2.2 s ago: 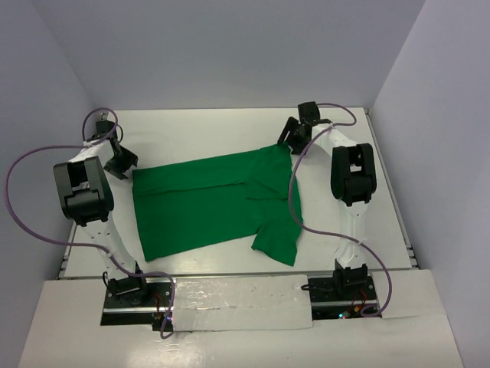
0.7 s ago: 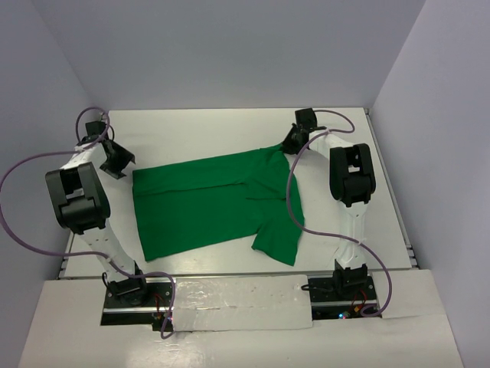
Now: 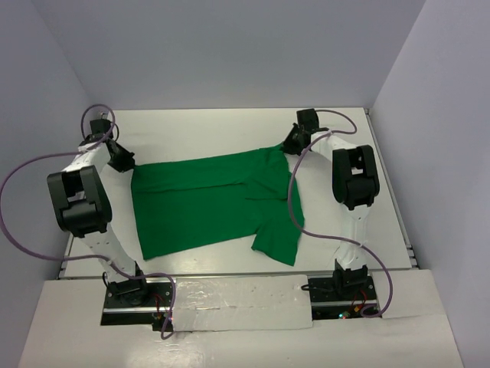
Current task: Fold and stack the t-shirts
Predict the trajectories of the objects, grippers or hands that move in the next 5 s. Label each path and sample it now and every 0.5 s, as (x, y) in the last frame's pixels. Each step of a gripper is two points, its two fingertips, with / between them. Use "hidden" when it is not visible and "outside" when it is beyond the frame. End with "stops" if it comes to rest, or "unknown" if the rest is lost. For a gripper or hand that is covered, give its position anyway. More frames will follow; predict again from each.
green t-shirt: (220, 202) (213, 189) (217, 191) (218, 192) (218, 192) (218, 192) (218, 192) (218, 192) (221, 191) (233, 189) (234, 189)
robot's left gripper: (134, 167)/(134, 167) (123, 150)/(123, 150) (134, 158)/(134, 157) (117, 160)/(130, 142) (118, 198)/(131, 178) (134, 226)/(145, 209) (134, 212)/(145, 196) (134, 213)/(146, 196) (134, 211)/(146, 195) (138, 209)/(150, 192) (147, 230)/(158, 212)
robot's right gripper: (281, 150)/(281, 150) (287, 129)/(287, 129) (280, 133)/(282, 134) (283, 126)/(296, 136) (290, 182)/(303, 189) (292, 203)/(305, 210) (285, 168)/(303, 178) (288, 169)/(290, 169) (294, 169)/(294, 169) (308, 168)/(308, 168) (307, 152)/(325, 167)

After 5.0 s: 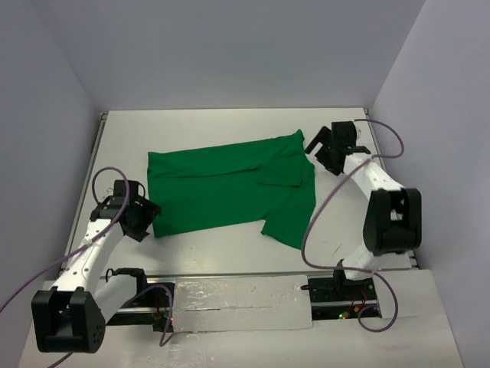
green t-shirt: (234, 189) (234, 189) (234, 189) (234, 189) (234, 186) (233, 177) (231, 169) stops
robot's left gripper: (148, 232)/(159, 214) (157, 235)/(160, 230) (159, 226)/(159, 226) (159, 223)/(159, 223) (157, 220)/(157, 220) (151, 192)/(151, 192) (147, 181)/(147, 181) (138, 191)/(151, 172) (128, 173)/(140, 152) (129, 179)/(141, 159) (130, 181)/(143, 161)
robot's right gripper: (308, 152)/(326, 167) (309, 200)/(326, 214) (302, 233)/(314, 244) (298, 240)/(300, 243) (299, 228)/(299, 228) (296, 173)/(296, 173) (290, 141)/(290, 141) (274, 131)/(289, 142) (273, 165)/(281, 170) (271, 157)/(281, 159) (270, 165)/(281, 165)

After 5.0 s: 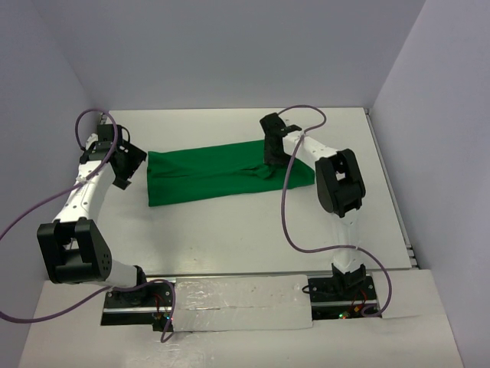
robot's left gripper: (130, 181)/(143, 161) (131, 182)/(144, 162) (131, 185)/(145, 165) (136, 189)/(149, 170) (139, 184)/(155, 166) (149, 177)/(164, 165) (157, 211)/(173, 198) (206, 226)/(224, 213) (165, 193)/(183, 178) (152, 199)/(170, 183) (161, 217)/(179, 203)
robot's right gripper: (270, 165)/(281, 165) (276, 163)/(276, 163) (270, 156)/(270, 156) (252, 149)/(265, 153) (272, 144)/(285, 150) (291, 197)/(291, 197) (273, 157)/(274, 158) (261, 134)/(270, 143) (264, 177)/(276, 184) (225, 231)/(230, 233) (255, 232)/(255, 232)

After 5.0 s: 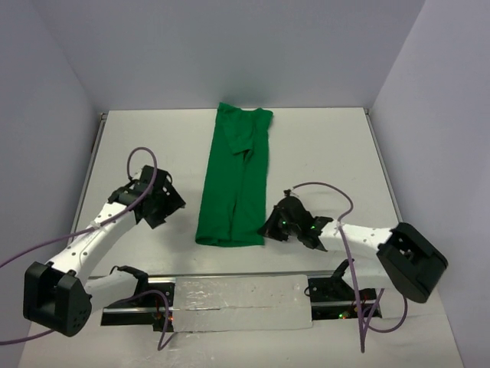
green t-shirt: (237, 177) (248, 181) (248, 181) (248, 181) (248, 181) (248, 181) (248, 180) (246, 167) (246, 158) (244, 153) (244, 153)
robot's left gripper: (165, 220)/(183, 206) (201, 250)/(214, 241) (213, 251)/(225, 242) (225, 250)/(232, 245) (216, 252)/(228, 243) (217, 250)/(223, 246) (217, 249)/(217, 249) (222, 211)/(222, 211) (220, 169)/(220, 169) (217, 153)/(219, 152) (193, 151)/(206, 140)
robot's right gripper: (259, 232)/(259, 232) (276, 233)/(287, 237) (273, 234)/(283, 239) (273, 236)/(283, 240) (277, 239)/(288, 243) (277, 240)/(285, 243) (283, 244)/(283, 244) (282, 208)/(282, 208) (276, 169)/(276, 169) (264, 151)/(272, 155) (275, 154)/(291, 162)

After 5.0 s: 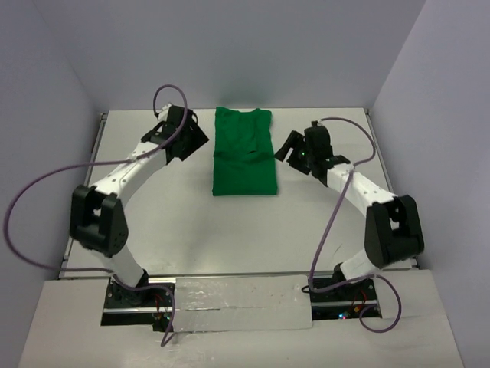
green t-shirt: (244, 153) (244, 153) (244, 153) (243, 152) (243, 153) (243, 159) (238, 189) (235, 192) (232, 185) (227, 174) (227, 174)
robot's left gripper: (192, 152)/(206, 141) (208, 202)/(220, 190) (218, 194)/(218, 194) (217, 194)/(217, 194) (217, 193)/(217, 193) (218, 197)/(218, 197) (221, 240)/(221, 240) (214, 234)/(214, 234) (200, 183)/(200, 183) (199, 138)/(211, 128) (167, 142)/(183, 131)
robot's right gripper: (276, 156)/(291, 165) (272, 191)/(282, 203) (273, 192)/(273, 192) (269, 184)/(278, 195) (267, 185)/(273, 193) (269, 192)/(270, 192) (276, 222)/(276, 222) (279, 216)/(279, 216) (260, 175)/(260, 176) (237, 138)/(252, 147) (260, 160)/(280, 168)

